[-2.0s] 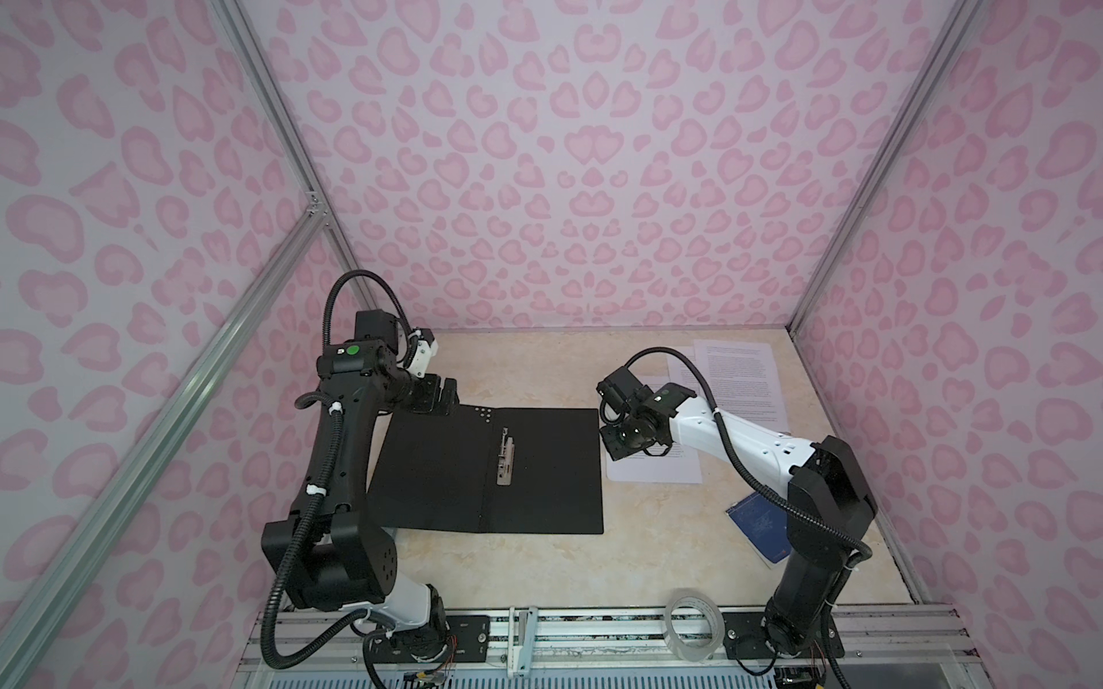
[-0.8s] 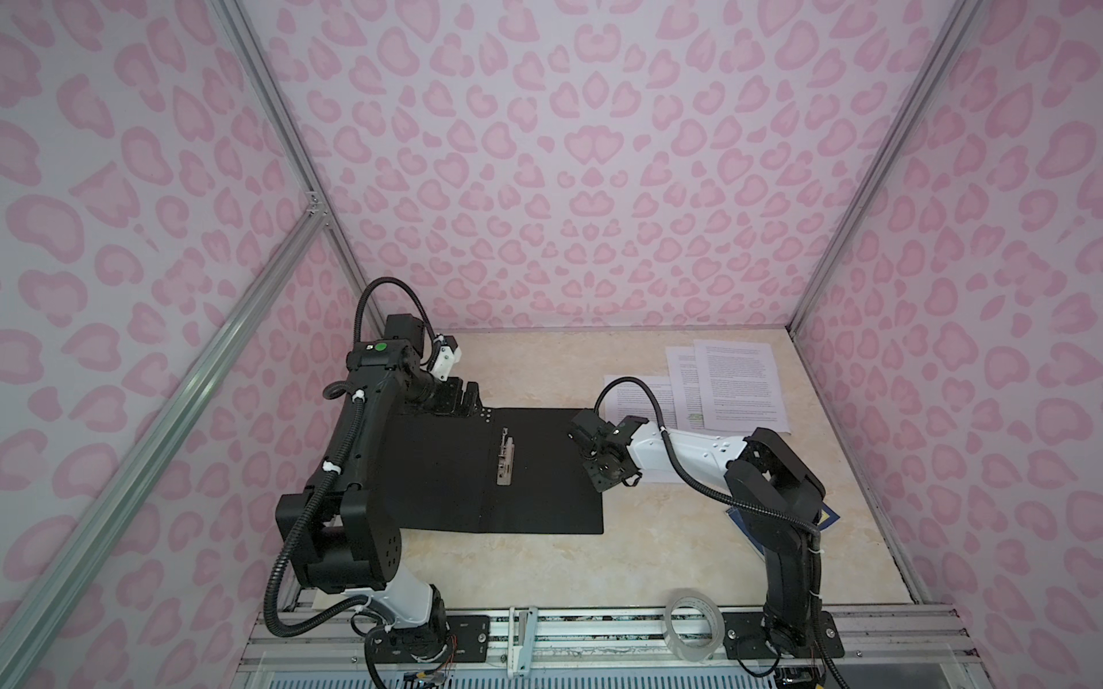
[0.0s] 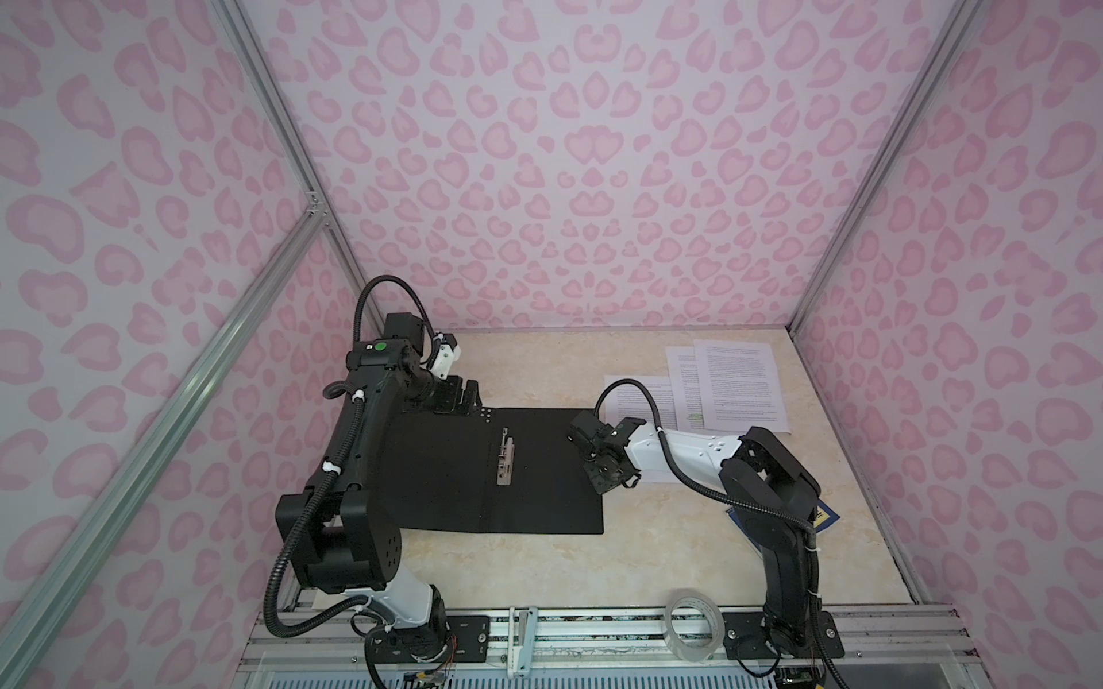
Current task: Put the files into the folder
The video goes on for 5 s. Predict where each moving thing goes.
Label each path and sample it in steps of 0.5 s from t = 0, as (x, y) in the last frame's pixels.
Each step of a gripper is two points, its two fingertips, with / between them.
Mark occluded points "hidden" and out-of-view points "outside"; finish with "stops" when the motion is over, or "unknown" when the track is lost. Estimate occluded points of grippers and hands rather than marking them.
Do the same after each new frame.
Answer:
printed sheet with green highlight: (648, 429) (635, 431) (614, 433) (592, 447) (576, 458) (576, 458) (576, 458) (572, 460) (562, 463) stops
robot's right gripper: (608, 477)/(612, 475) (609, 475)/(610, 475) (586, 469)/(586, 468) (545, 498)/(546, 498) (522, 520)/(532, 515) (597, 443)/(608, 442) (615, 448)/(626, 449) (607, 455)/(616, 457) (599, 468)/(608, 468) (608, 449)/(619, 450) (602, 444)/(612, 446)

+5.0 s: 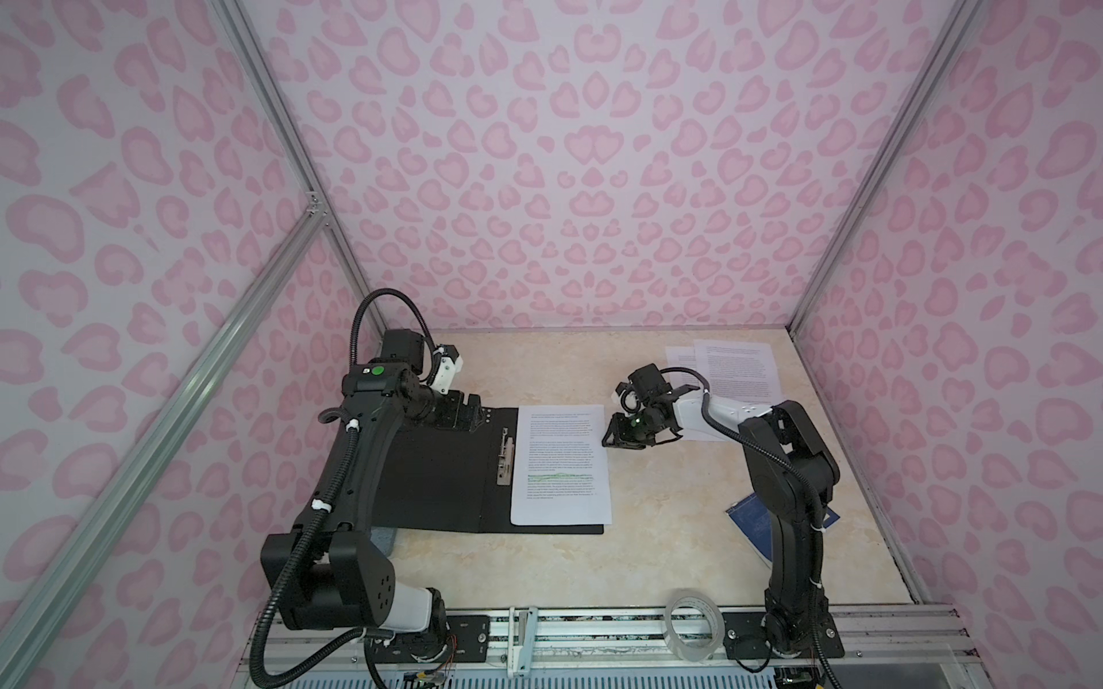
robot's left gripper: (440, 416)/(482, 419) (441, 417)/(483, 420) (443, 418)/(484, 421) (453, 423)/(492, 424) (470, 441)/(505, 441) (478, 450)/(513, 449) stops
robot's right gripper: (602, 444)/(612, 446) (590, 452)/(599, 453) (590, 453)/(598, 453) (600, 434)/(609, 435) (594, 414)/(603, 416) (591, 419)/(599, 420) (586, 422)/(594, 424) (590, 423)/(598, 425) (594, 464)/(604, 465) (587, 479)/(596, 479) (586, 469)/(596, 468)

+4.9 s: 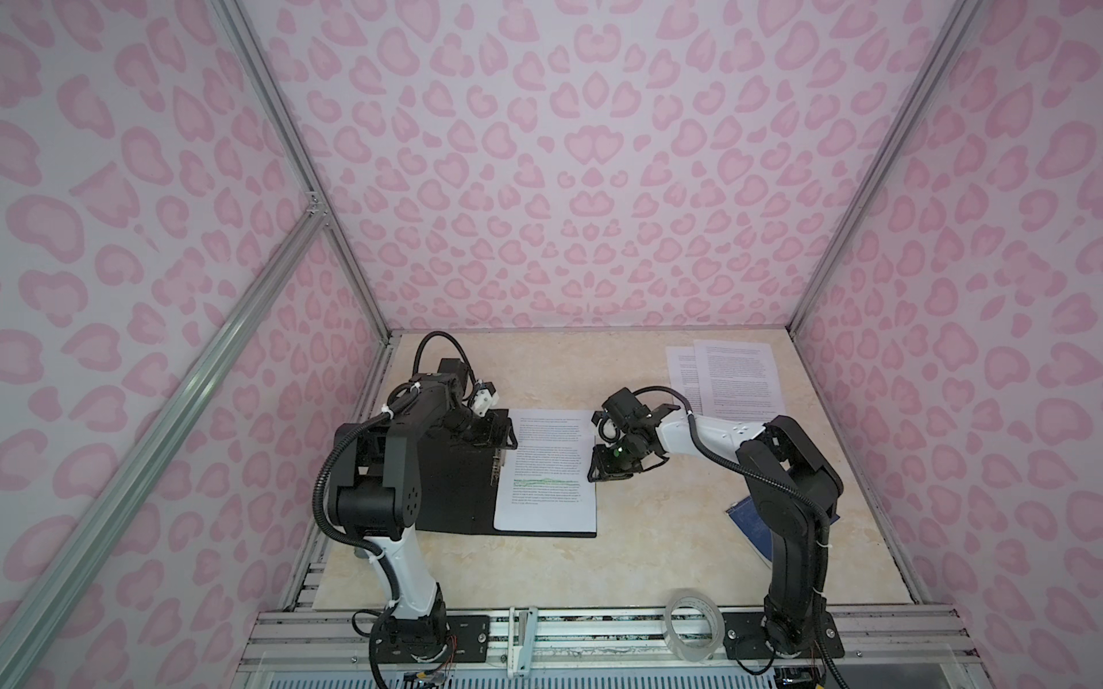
robot's left gripper: (481, 449)/(516, 447) (469, 434)/(506, 438) (472, 451)/(508, 454) (484, 462)/(518, 461) (487, 460)/(520, 457) (481, 441)/(515, 441) (469, 410)/(507, 414) (471, 391)/(509, 397) (478, 412)/(515, 419) stops
robot's right gripper: (589, 478)/(599, 477) (573, 405)/(583, 404) (559, 390)/(567, 389) (559, 404)/(567, 404) (555, 409)/(563, 408) (561, 392)/(569, 391) (591, 417)/(601, 415) (674, 426)/(688, 426) (692, 398)/(708, 399) (699, 410)/(715, 412) (700, 419)/(715, 420)

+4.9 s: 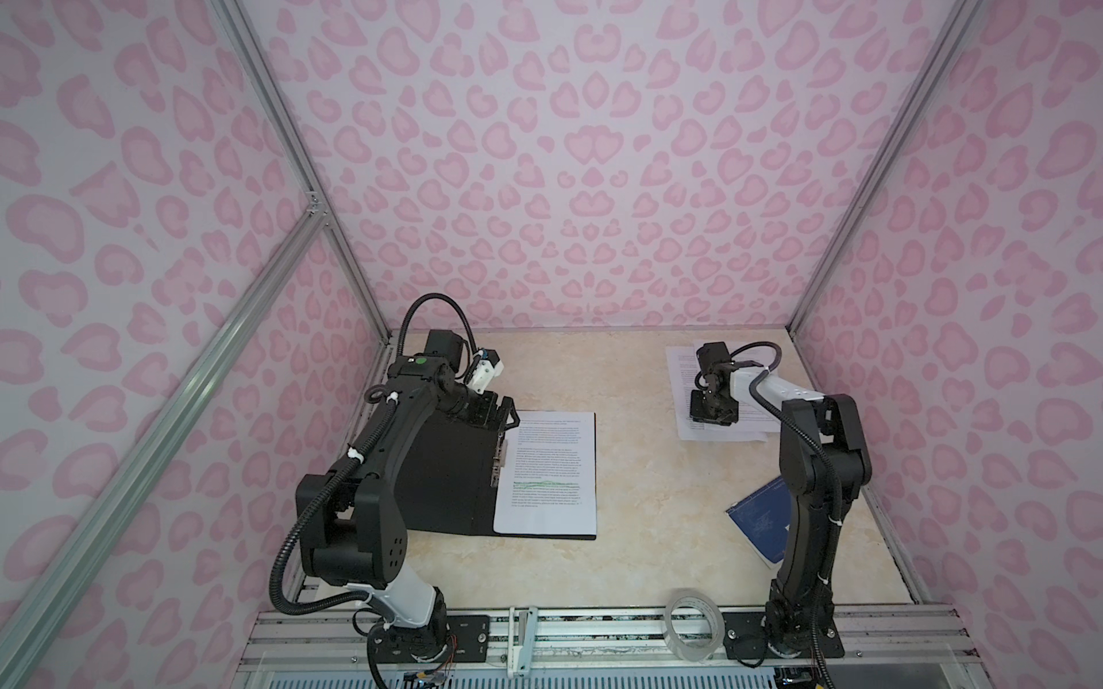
printed sheet with plain text: (739, 386) (741, 387) (741, 389) (741, 389) (741, 389) (741, 389) (741, 389) (741, 389) (741, 389) (721, 398) (698, 424)
printed sheet with green highlight: (714, 393) (715, 394) (715, 398) (715, 398) (715, 398) (715, 398) (715, 398) (715, 398) (715, 398) (694, 404) (663, 421)
robot's left gripper: (482, 417)/(517, 423) (482, 417)/(517, 423) (483, 413)/(519, 419) (490, 410)/(526, 417) (491, 412)/(526, 418) (492, 412)/(527, 419) (508, 406)/(543, 416) (527, 412)/(560, 426) (528, 416)/(560, 430) (530, 417)/(562, 430) (539, 414)/(571, 425)
robot's right gripper: (700, 418)/(715, 420) (701, 420)/(708, 420) (695, 429)/(695, 429) (673, 414)/(688, 416) (671, 427)/(689, 426) (675, 431)/(692, 431) (721, 396)/(740, 401) (754, 384)/(772, 392) (735, 391)/(753, 397) (715, 401)/(733, 405) (680, 426)/(698, 429)

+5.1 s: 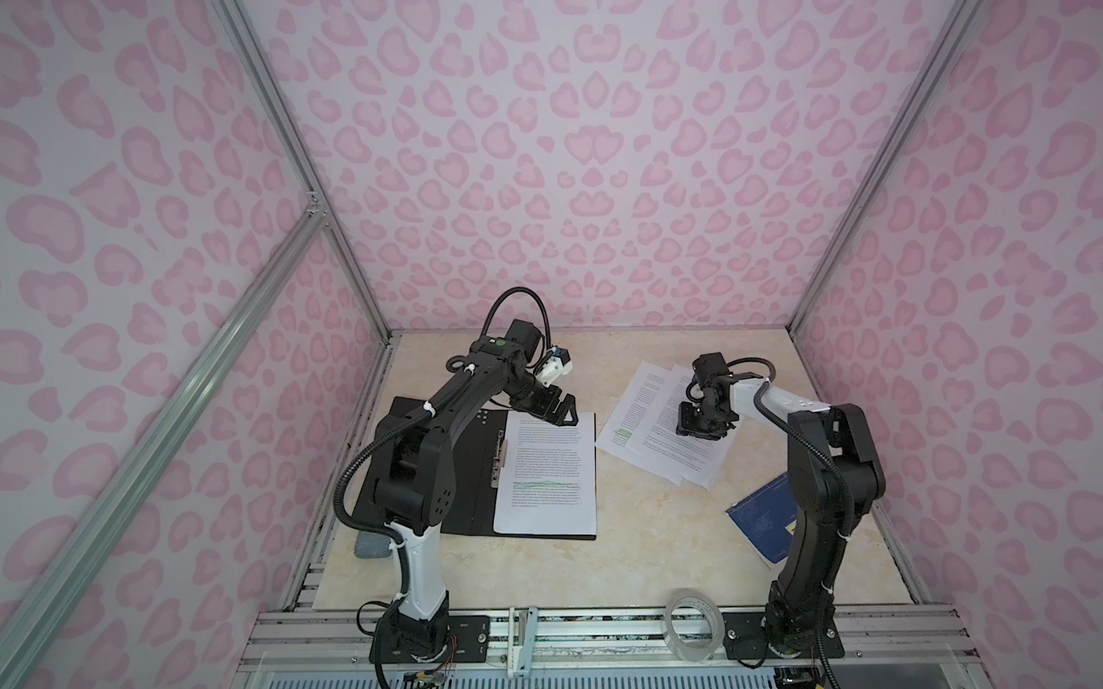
robot's left gripper: (545, 411)/(576, 423) (591, 407)/(620, 421) (609, 419)/(638, 433) (614, 428)/(644, 440) (622, 435)/(651, 445) (627, 439)/(656, 447) (628, 440)/(658, 446) (628, 440)/(658, 445) (629, 438)/(660, 443) (630, 436)/(660, 441) (629, 422)/(659, 429)
robot's right gripper: (679, 432)/(697, 435) (722, 432)/(740, 442) (739, 432)/(753, 445) (736, 423)/(749, 435) (731, 412)/(742, 424) (725, 412)/(735, 424) (723, 409)/(732, 421) (721, 417)/(729, 429) (719, 422)/(725, 430) (721, 422)/(722, 424) (727, 413)/(728, 414)

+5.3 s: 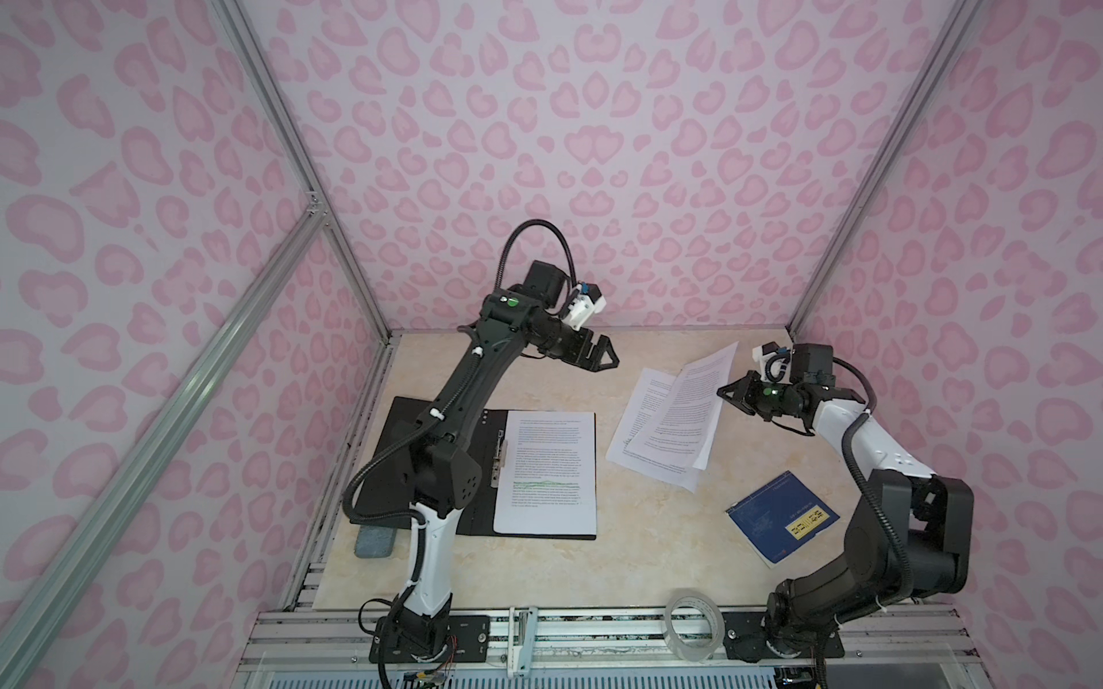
printed sheet with plain text: (683, 413) (668, 394) (614, 398) (573, 428) (560, 457) (551, 469) stops
robot's left gripper: (584, 354)/(617, 364) (489, 354)/(527, 354) (455, 374)/(495, 370) (451, 377)/(490, 372) (456, 383)/(494, 377) stops
robot's right gripper: (718, 392)/(719, 392) (687, 362)/(687, 363) (611, 383)/(611, 384) (595, 402)/(595, 403) (594, 432)/(594, 432) (595, 446)/(596, 446) (589, 446)/(590, 446) stops

